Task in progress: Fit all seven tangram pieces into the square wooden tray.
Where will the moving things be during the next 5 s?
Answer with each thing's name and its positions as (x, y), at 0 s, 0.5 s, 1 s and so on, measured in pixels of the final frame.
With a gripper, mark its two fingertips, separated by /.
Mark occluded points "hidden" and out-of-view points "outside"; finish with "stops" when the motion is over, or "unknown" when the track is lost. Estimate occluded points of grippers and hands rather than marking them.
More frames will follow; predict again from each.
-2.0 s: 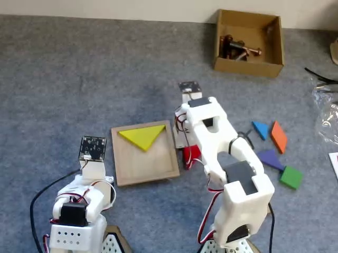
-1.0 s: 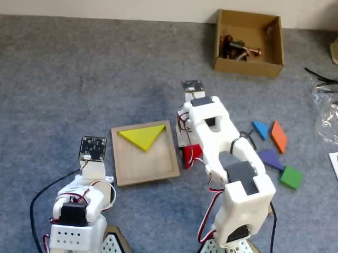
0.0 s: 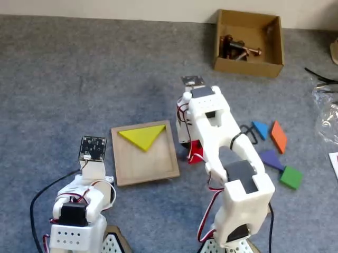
large red triangle: (200, 149) (200, 149) (206, 148) (210, 148) (210, 149) (211, 151) (212, 153) (211, 154) (208, 153) (195, 149) (177, 144)
right gripper: (190, 147)/(204, 143) (190, 146)/(204, 143) (198, 144)/(212, 142) (202, 143)/(216, 141) (202, 145)/(216, 143) (203, 148)/(216, 144) (205, 150)/(218, 145) (204, 151)/(217, 147) (201, 150)/(213, 145) (188, 144)/(200, 139) (170, 141)/(182, 136)

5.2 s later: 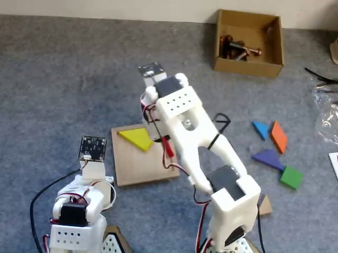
large red triangle: (170, 143) (158, 148) (147, 152) (146, 151) (145, 149) (144, 147) (141, 159) (140, 162) stops
right gripper: (162, 141)/(175, 135) (151, 147)/(163, 140) (139, 153)/(151, 145) (138, 151)/(150, 143) (137, 149)/(149, 141) (135, 146)/(148, 137) (136, 143)/(153, 132) (144, 143)/(158, 134) (151, 146)/(161, 138) (160, 145)/(167, 140) (165, 152)/(171, 148)

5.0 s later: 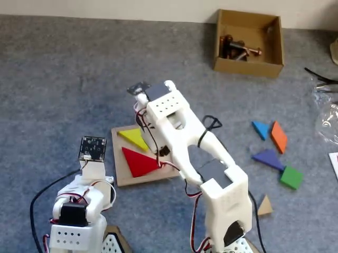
large red triangle: (140, 162) (140, 162) (140, 162) (139, 162) (138, 155) (138, 154) (137, 152) (140, 151) (151, 152) (163, 152) (170, 153)
square wooden tray: (144, 152) (144, 152) (144, 152) (144, 152) (143, 151) (143, 149) (142, 146) (144, 145) (155, 145) (166, 146) (172, 146)
large yellow triangle: (143, 136) (143, 136) (143, 136) (143, 136) (141, 134) (140, 133) (139, 131) (140, 129) (148, 130) (157, 132) (163, 132)
right gripper: (165, 152)/(171, 148) (166, 160)/(172, 155) (168, 168)/(175, 163) (160, 168)/(166, 163) (155, 163)/(161, 158) (156, 157)/(162, 153) (157, 152)/(163, 147) (161, 147)/(167, 143) (178, 146)/(184, 142) (194, 145)/(200, 142) (203, 146)/(210, 143)

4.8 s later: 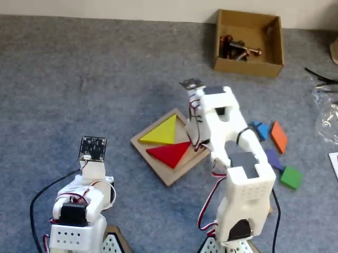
right gripper: (204, 144)/(210, 142) (202, 147)/(209, 144) (201, 150)/(208, 147) (199, 155)/(206, 151) (196, 163)/(203, 159) (189, 165)/(199, 154) (183, 167)/(194, 150) (176, 169)/(190, 145) (175, 168)/(190, 144) (175, 166)/(189, 143) (176, 162)/(187, 141)

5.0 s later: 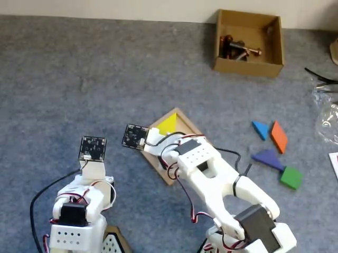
large red triangle: hidden hidden (184, 145) (185, 145) (185, 145) (186, 146) (188, 148) (189, 150) (193, 155) (194, 154) (198, 153)
square wooden tray: (174, 146) (173, 145) (178, 140) (178, 140) (178, 140) (179, 141) (181, 143) (183, 146) (186, 151) stops
large yellow triangle: (164, 132) (164, 131) (166, 129) (166, 129) (166, 129) (167, 129) (169, 133) (170, 135) (173, 141) stops
right gripper: (176, 162)/(187, 141) (178, 160)/(190, 139) (184, 157)/(195, 137) (184, 157)/(194, 137) (184, 157)/(194, 137) (185, 157)/(193, 138) (187, 158)/(194, 140) (188, 158)/(194, 140) (189, 159)/(194, 144) (188, 157)/(194, 144) (187, 152)/(192, 142)

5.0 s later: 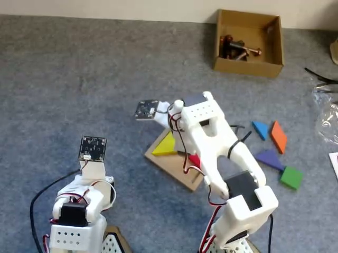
large red triangle: (198, 153) (199, 150) (206, 148) (212, 150) (222, 157) (213, 153) (206, 149) stops
square wooden tray: (186, 151) (186, 151) (191, 149) (194, 148) stops
large yellow triangle: (173, 141) (173, 141) (178, 139) stops
right gripper: (187, 152)/(192, 142) (186, 147)/(191, 139) (197, 141)/(201, 133) (204, 142)/(208, 134) (221, 158)/(226, 151) (215, 161)/(220, 155) (208, 166)/(213, 160) (201, 169)/(206, 163) (204, 164)/(210, 160) (206, 163)/(212, 158) (209, 162)/(214, 158)

